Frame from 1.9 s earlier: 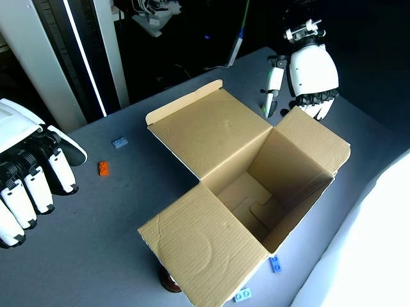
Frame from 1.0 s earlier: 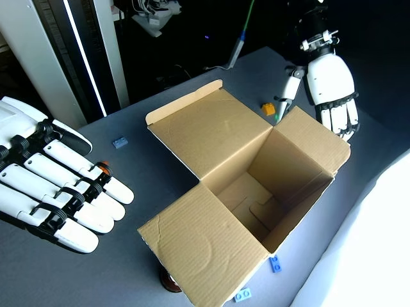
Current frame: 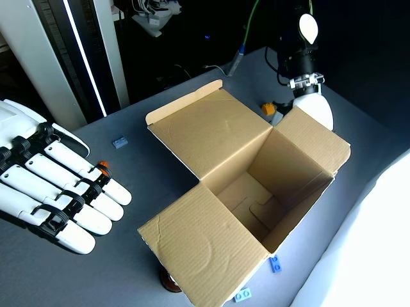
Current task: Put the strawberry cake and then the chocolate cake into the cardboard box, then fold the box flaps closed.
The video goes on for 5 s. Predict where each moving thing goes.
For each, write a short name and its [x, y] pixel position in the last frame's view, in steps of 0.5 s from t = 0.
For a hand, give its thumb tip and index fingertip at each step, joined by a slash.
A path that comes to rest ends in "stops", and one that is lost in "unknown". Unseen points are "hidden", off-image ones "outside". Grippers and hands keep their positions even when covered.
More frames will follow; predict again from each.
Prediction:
strawberry cake: hidden hidden hidden hidden hidden hidden [328, 124] [345, 117] [363, 111] [373, 104] [351, 100]
left robot hand: [85, 153]/[127, 200] [87, 151]/[129, 199] [88, 150]/[130, 197] [89, 149]/[131, 196] [89, 148]/[132, 194] [89, 148]/[132, 194] [89, 148]/[130, 197] [87, 151]/[122, 210] [85, 154]/[114, 222] [84, 156]/[108, 232] [86, 155]/[109, 231]
right robot hand: [270, 139]/[304, 166] [272, 145]/[299, 167] [274, 146]/[292, 163] [275, 146]/[288, 160] [275, 146]/[287, 160] [288, 140]/[304, 154] [308, 132]/[330, 145] [322, 128]/[346, 140] [337, 124]/[362, 135] [344, 120]/[371, 129] [320, 116]/[346, 125]

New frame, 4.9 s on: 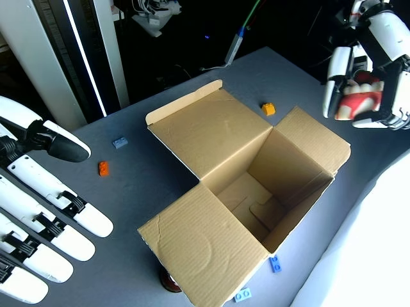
strawberry cake: [359, 98] [318, 106] [302, 124] [274, 138] [283, 152] [300, 152] [294, 149] [284, 150] [275, 162] [258, 180] [235, 200]
left robot hand: [86, 155]/[109, 231] [86, 155]/[110, 230] [87, 155]/[111, 229] [89, 155]/[114, 228] [88, 155]/[113, 227] [92, 155]/[119, 224] [94, 154]/[123, 221] stops
right robot hand: [327, 115]/[356, 124] [289, 120]/[309, 130] [276, 137]/[291, 150] [253, 145]/[258, 161] [263, 158]/[268, 175] [280, 163]/[285, 178] [275, 162]/[279, 178] [264, 161]/[264, 177] [255, 161]/[257, 191] [250, 157]/[261, 199] [245, 150]/[273, 201]

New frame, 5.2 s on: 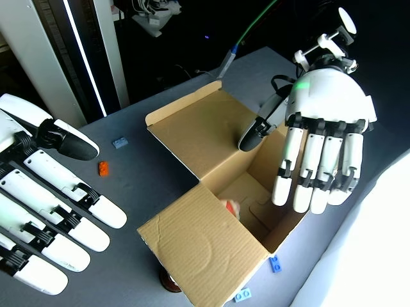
left robot hand: [95, 153]/[123, 222] [94, 178]/[118, 250] [93, 203]/[114, 279] [92, 228]/[109, 306] [121, 225]/[141, 303] [140, 234]/[166, 303] [156, 247]/[188, 304] [166, 253]/[195, 296] [170, 255]/[194, 292] stops
right robot hand: [243, 147]/[278, 202] [272, 141]/[312, 190] [301, 135]/[346, 178] [330, 129]/[381, 166] [330, 121]/[376, 154] [322, 118]/[362, 150] [311, 118]/[347, 147] [303, 114]/[337, 140] [297, 110]/[328, 134] [292, 108]/[322, 130] [286, 107]/[317, 127]

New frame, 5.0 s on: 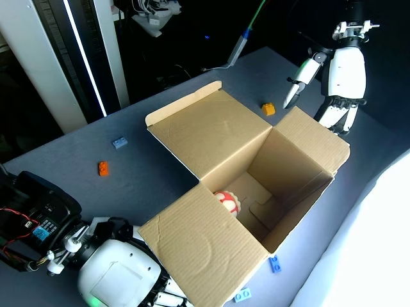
chocolate cake: hidden [169, 272] [127, 294] [136, 295] [186, 228] hidden hidden hidden hidden hidden hidden
left robot hand: [170, 256]/[192, 290] [164, 255]/[185, 289] [131, 277]/[141, 306] [138, 274]/[160, 306] [181, 209]/[217, 252] [234, 176]/[268, 205] [266, 168]/[295, 189] [262, 171]/[288, 191] [258, 163]/[300, 193] [255, 143]/[331, 193] [259, 134]/[324, 197]
right robot hand: [286, 107]/[317, 127] [275, 104]/[310, 125] [270, 103]/[306, 123] [266, 102]/[304, 122] [271, 100]/[306, 122] [275, 100]/[309, 123] [279, 102]/[313, 126] [280, 103]/[313, 126] [280, 104]/[314, 127] [284, 103]/[317, 127] [300, 98]/[322, 127]

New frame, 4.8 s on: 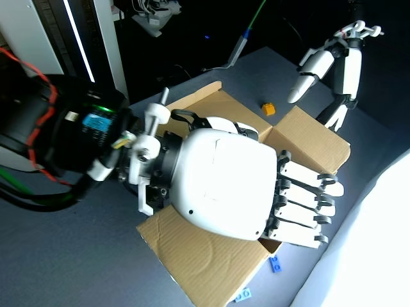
cardboard box with flaps: [245, 189] [245, 189] [245, 189] [243, 190] [240, 191] [239, 192] [239, 192] [240, 184] [242, 177] stops
left robot hand: [256, 136]/[340, 191] [264, 131]/[301, 207] [220, 194]/[239, 262] [151, 274]/[144, 306] [133, 242]/[133, 292] [131, 217]/[141, 260] [141, 216]/[151, 252] [161, 206]/[183, 252] [205, 189]/[231, 227] [213, 176]/[254, 218] [217, 147]/[268, 191]
right robot hand: [291, 101]/[322, 128] [313, 93]/[322, 125] [318, 76]/[307, 116] [314, 66]/[291, 112] [299, 72]/[274, 121] [276, 78]/[250, 127] [265, 92]/[244, 139] [263, 98]/[242, 143] [261, 98]/[243, 145] [304, 77]/[274, 132] [313, 84]/[291, 125]

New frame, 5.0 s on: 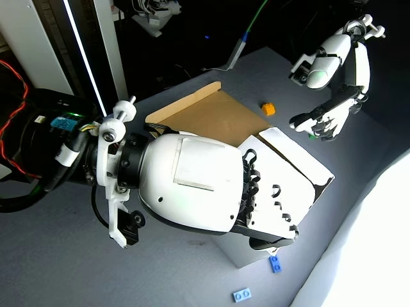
cardboard box with flaps: [243, 175] [243, 175] [243, 175] [243, 175] [243, 175] [243, 173] [245, 168] [247, 164] [251, 166] [256, 168] [262, 182]
left robot hand: [217, 147]/[268, 191] [216, 147]/[268, 192] [215, 147]/[267, 194] [186, 197]/[219, 251] [141, 236]/[150, 292] [109, 218]/[112, 268] [92, 214]/[92, 267] [79, 210]/[76, 265] stops
right robot hand: [313, 84]/[291, 125] [297, 82]/[279, 119] [281, 80]/[267, 112] [268, 80]/[256, 109] [256, 77]/[243, 104] [249, 68]/[236, 96] [252, 60]/[245, 91] [259, 54]/[253, 88] [278, 55]/[262, 93] [297, 56]/[272, 97] [312, 53]/[277, 97]

